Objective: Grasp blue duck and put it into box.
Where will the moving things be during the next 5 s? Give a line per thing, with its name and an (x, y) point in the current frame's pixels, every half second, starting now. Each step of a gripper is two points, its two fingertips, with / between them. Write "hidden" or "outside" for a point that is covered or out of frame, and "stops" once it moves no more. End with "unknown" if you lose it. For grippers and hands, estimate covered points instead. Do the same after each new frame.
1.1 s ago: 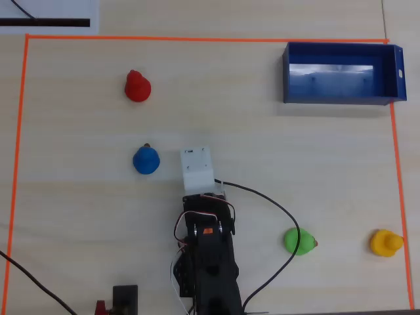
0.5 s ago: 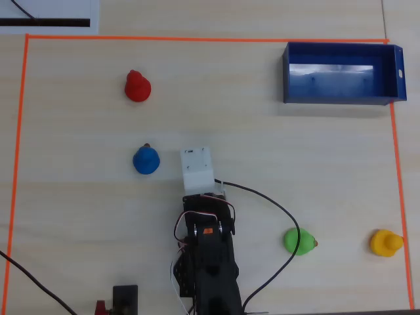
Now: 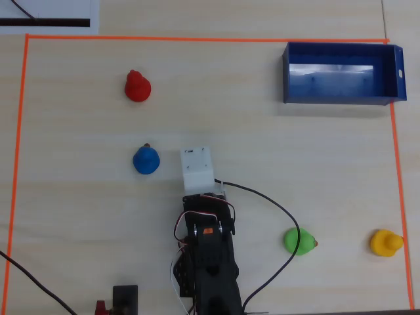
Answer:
gripper: (203, 197)/(203, 197) (203, 197)/(203, 197) (203, 197)/(203, 197) (203, 197)/(203, 197) (200, 195)/(191, 197) (167, 155)/(144, 164) (162, 152)/(138, 160) (158, 154)/(135, 159) (159, 155)/(136, 160) (165, 150)/(161, 151) (185, 123)/(181, 123)

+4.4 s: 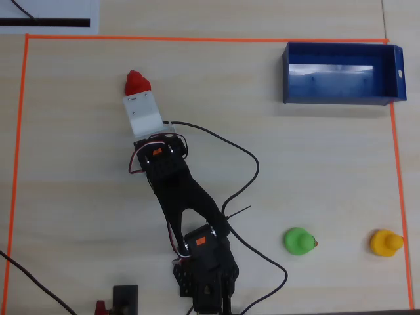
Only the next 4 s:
gripper: (162, 150)/(157, 152) (181, 136)/(178, 136) (270, 49)/(266, 48) (332, 57)/(329, 55) (329, 57)/(315, 47) (307, 61)/(307, 61) (211, 174)/(211, 174) (204, 197)/(204, 197) (204, 196)/(199, 197)

